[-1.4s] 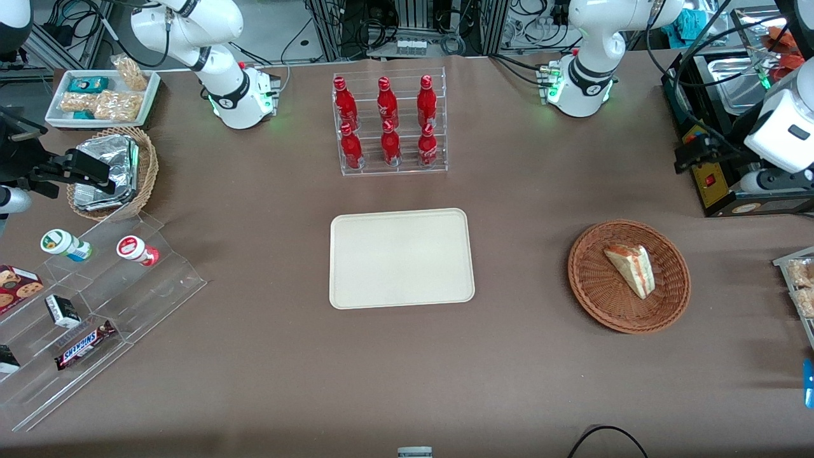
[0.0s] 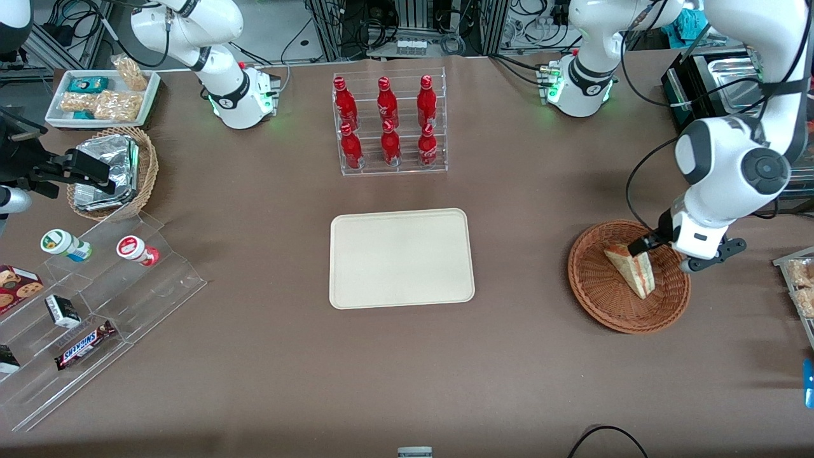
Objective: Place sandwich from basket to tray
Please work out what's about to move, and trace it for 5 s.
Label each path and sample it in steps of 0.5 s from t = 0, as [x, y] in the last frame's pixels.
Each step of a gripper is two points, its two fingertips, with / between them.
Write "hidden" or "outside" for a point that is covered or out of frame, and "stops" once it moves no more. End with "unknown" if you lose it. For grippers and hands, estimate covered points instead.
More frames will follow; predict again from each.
triangular sandwich: [632, 270] [634, 267] [636, 264] [566, 262] [475, 260] [420, 260] [398, 261] stops
right gripper: [664, 258]/[686, 249] [653, 263]/[671, 254] [641, 267]/[657, 260] [565, 267]/[581, 261] [469, 264]/[486, 262] [412, 263]/[429, 262] [389, 262]/[407, 261] [427, 262]/[447, 260] [464, 262]/[487, 260] [533, 252]/[559, 250] [641, 223]/[667, 223]

